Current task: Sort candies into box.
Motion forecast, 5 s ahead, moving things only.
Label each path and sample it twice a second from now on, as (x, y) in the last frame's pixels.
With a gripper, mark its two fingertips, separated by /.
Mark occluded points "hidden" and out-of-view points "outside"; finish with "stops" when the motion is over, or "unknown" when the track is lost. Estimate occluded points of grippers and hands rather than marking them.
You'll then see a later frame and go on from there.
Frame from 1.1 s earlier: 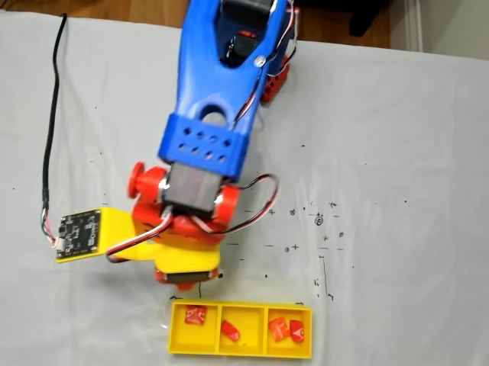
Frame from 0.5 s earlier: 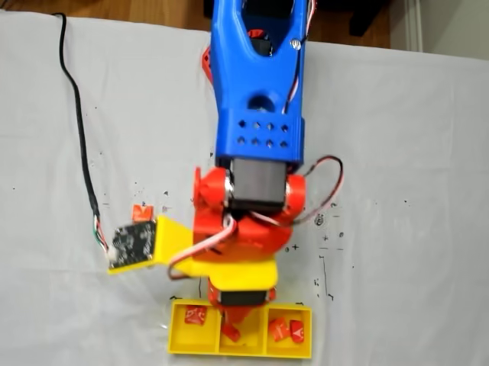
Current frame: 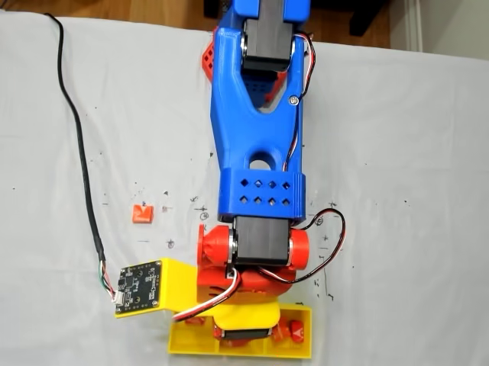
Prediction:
gripper: (245, 341)/(265, 341) (252, 339)/(271, 339) (253, 340)/(304, 339) (248, 333)/(250, 333) (200, 276)/(200, 276) (140, 232)/(148, 231) (120, 226)/(155, 223) (124, 231)/(179, 227) (131, 244)/(180, 239) (137, 247)/(180, 242) (138, 247)/(154, 245)

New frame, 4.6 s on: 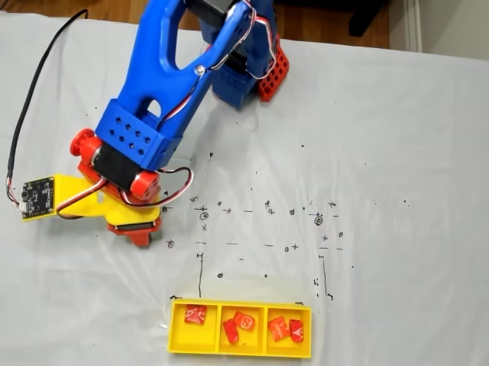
gripper: (138, 247)/(177, 242) (137, 246)/(154, 244) (148, 263)/(166, 262) (179, 325)/(199, 326) (204, 340)/(222, 341) (205, 340)/(237, 341) (201, 355)/(272, 355) (197, 351)/(198, 351) (208, 314)/(208, 314) (240, 201)/(240, 201) (257, 181)/(257, 181)

